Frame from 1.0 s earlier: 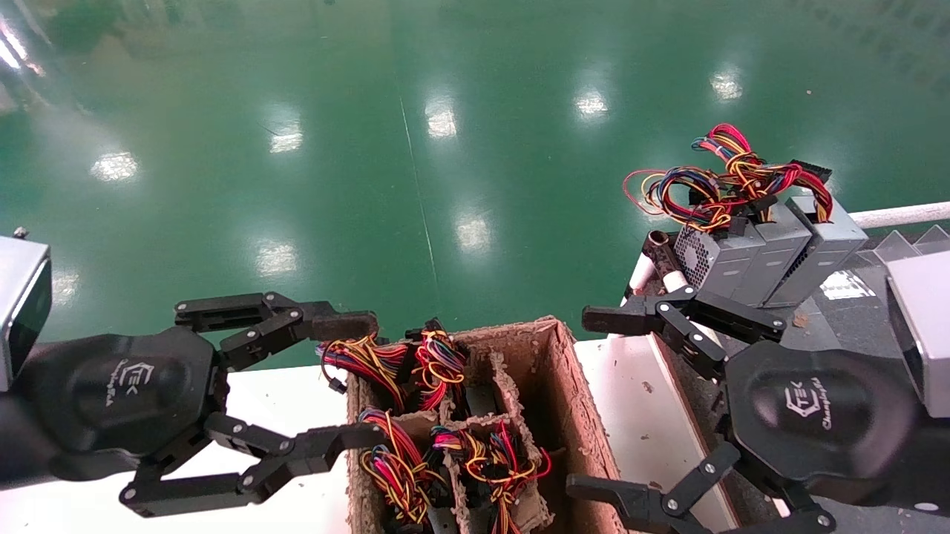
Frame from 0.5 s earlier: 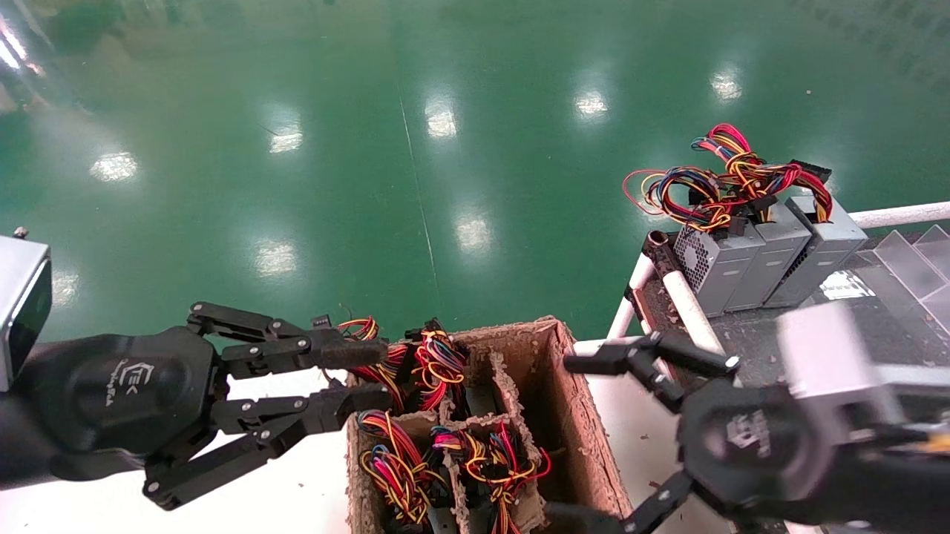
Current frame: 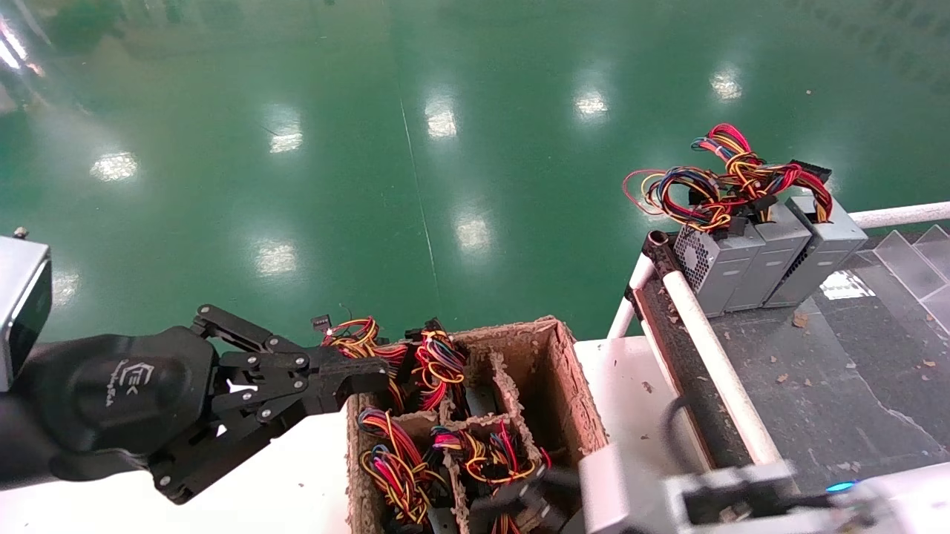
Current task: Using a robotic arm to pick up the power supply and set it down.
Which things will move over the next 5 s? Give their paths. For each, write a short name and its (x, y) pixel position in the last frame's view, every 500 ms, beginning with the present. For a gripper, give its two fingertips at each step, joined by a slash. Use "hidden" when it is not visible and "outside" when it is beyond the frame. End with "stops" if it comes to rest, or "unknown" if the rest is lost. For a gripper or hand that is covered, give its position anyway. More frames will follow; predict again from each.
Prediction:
gray power supply with colored cables: hidden hidden hidden hidden hidden (459, 513) (584, 416) (764, 279) (816, 308) (785, 310) (750, 287)
robot's left gripper: (390, 382)/(389, 367) (389, 386)/(389, 363) (383, 416)/(383, 338) (366, 451)/(368, 315) (357, 465)/(361, 307) stops
robot's right gripper: outside outside outside outside outside (442, 517)/(445, 500) (631, 280)/(635, 268) (826, 155)/(833, 146) (885, 201)/(893, 193) (809, 192)/(815, 185) (765, 174)/(771, 166)

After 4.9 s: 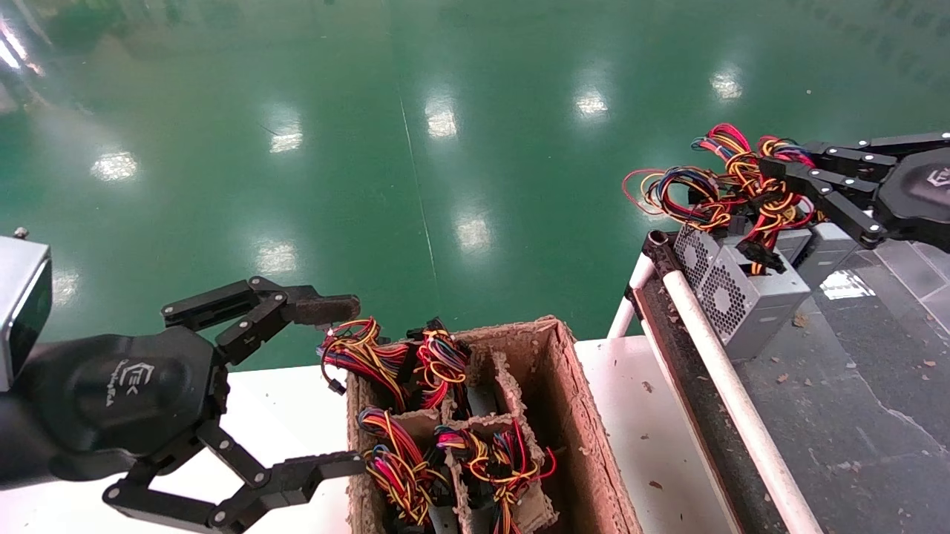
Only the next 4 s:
gray power supply with colored cables: (753, 285) (741, 295) stops
robot's right gripper: (769, 173)/(775, 165) (760, 180)/(769, 168) (738, 196)/(762, 162) (689, 246)/(719, 186) (643, 311)/(668, 230) (598, 405)/(613, 298) (569, 502)/(576, 362) (570, 496)/(578, 358) (572, 490)/(580, 354)

